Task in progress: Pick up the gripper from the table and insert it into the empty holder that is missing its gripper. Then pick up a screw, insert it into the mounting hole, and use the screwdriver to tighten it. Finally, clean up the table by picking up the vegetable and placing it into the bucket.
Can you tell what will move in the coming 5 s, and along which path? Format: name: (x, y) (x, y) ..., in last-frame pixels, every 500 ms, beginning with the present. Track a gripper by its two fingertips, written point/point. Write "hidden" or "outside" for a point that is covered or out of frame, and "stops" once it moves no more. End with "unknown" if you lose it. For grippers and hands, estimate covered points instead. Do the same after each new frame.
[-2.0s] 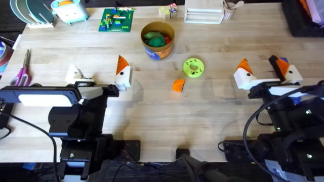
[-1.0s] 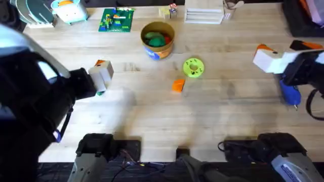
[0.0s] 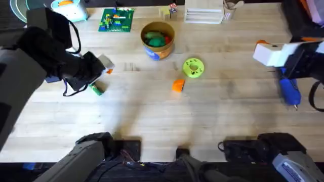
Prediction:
left gripper: (79, 59)/(109, 73) (138, 23)/(165, 43) (153, 24)/(195, 41) (149, 30)/(200, 42) (144, 57)/(189, 82) (142, 71)/(182, 97) stops
right gripper: (260, 41)/(294, 38) (257, 49)/(289, 45) (251, 97)/(273, 87) (251, 99)/(273, 89) (251, 99)/(273, 89) (251, 99)/(273, 89) (251, 99)/(273, 89) (249, 93)/(272, 84) (234, 71)/(258, 64) (199, 82)/(213, 68) (177, 93)/(187, 76)

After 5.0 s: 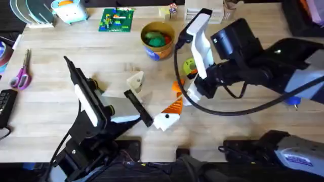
orange gripper fingertip: (178, 85) (178, 85) (179, 83) (179, 64) (173, 60) (163, 73) (154, 81) (148, 80) (143, 80) stops
left gripper: (142, 71)/(182, 97) (142, 71)/(182, 98) (142, 71)/(182, 97) (142, 71)/(182, 97) (142, 72)/(182, 96) (143, 72)/(182, 96) (142, 72)/(181, 95) (139, 72)/(179, 92) (137, 71)/(178, 89) stops
right gripper: (177, 93)/(187, 76) (176, 87)/(181, 79) (176, 84)/(179, 78) (176, 62)/(179, 62) (172, 55)/(176, 60) (164, 67)/(170, 72) (157, 74)/(163, 79) (149, 73)/(154, 79) (142, 73)/(146, 79) stops

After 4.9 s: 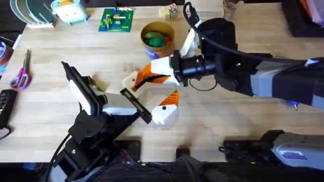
orange gripper fingertip: (143, 80) (143, 80) (146, 81) (151, 82) stops
left gripper: (138, 71)/(178, 89) (149, 72)/(178, 89) (159, 74)/(180, 93) (164, 77)/(184, 100) stops
right gripper: (140, 73)/(145, 80) (144, 64)/(153, 75) (158, 56)/(171, 65) (187, 63)/(196, 58) (190, 72)/(196, 65) (190, 74)/(194, 69) (191, 74)/(193, 71) (191, 73)/(193, 71) (192, 70)/(193, 69) (191, 66)/(193, 63) (189, 65)/(192, 62)

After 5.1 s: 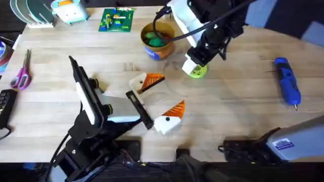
right gripper: (188, 69)/(191, 65) (186, 74)/(190, 69) (187, 68)/(191, 64) (188, 64)/(192, 59) (184, 66)/(190, 61) (184, 70)/(191, 65) (185, 72)/(192, 67) (186, 72)/(192, 68) (188, 71)/(192, 69) (189, 71)/(191, 69) (177, 66)/(180, 65)

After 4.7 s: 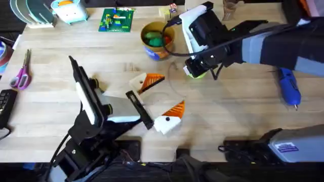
orange gripper fingertip: (151, 82) (151, 82) (151, 82) (151, 82) hidden hidden (151, 82) (155, 86) (160, 92) stops
small black screw: hidden hidden hidden hidden hidden hidden (141, 81) (145, 87) (150, 94) stops
left gripper: (165, 77)/(184, 100) (165, 77)/(184, 100) (165, 77)/(184, 100) (165, 77)/(184, 100) (165, 77)/(184, 100) (165, 77)/(184, 100) (165, 77)/(184, 100) (168, 81)/(180, 95) (173, 87)/(174, 88) stops
right gripper: (189, 71)/(191, 69) (169, 63)/(172, 62) (150, 62)/(153, 60) (138, 81)/(141, 79) (140, 83)/(143, 81) (157, 83)/(170, 68) (174, 84)/(196, 54) (194, 87)/(219, 51) (216, 85)/(240, 52) (244, 61)/(265, 46) (272, 64)/(289, 52)

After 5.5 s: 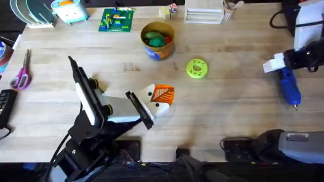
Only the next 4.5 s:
blue electric screwdriver: (288, 82) (288, 82) (286, 83) (286, 82) (286, 82) (286, 81) (299, 73) (315, 65) (305, 43) (257, 26)
right gripper: (267, 71)/(287, 61) (264, 78)/(287, 69) (267, 76)/(285, 69) (268, 75)/(286, 69) (270, 72)/(286, 68) (270, 71)/(287, 68) (288, 60)/(305, 58) outside (310, 7)/(321, 2) (268, 6)/(286, 1)

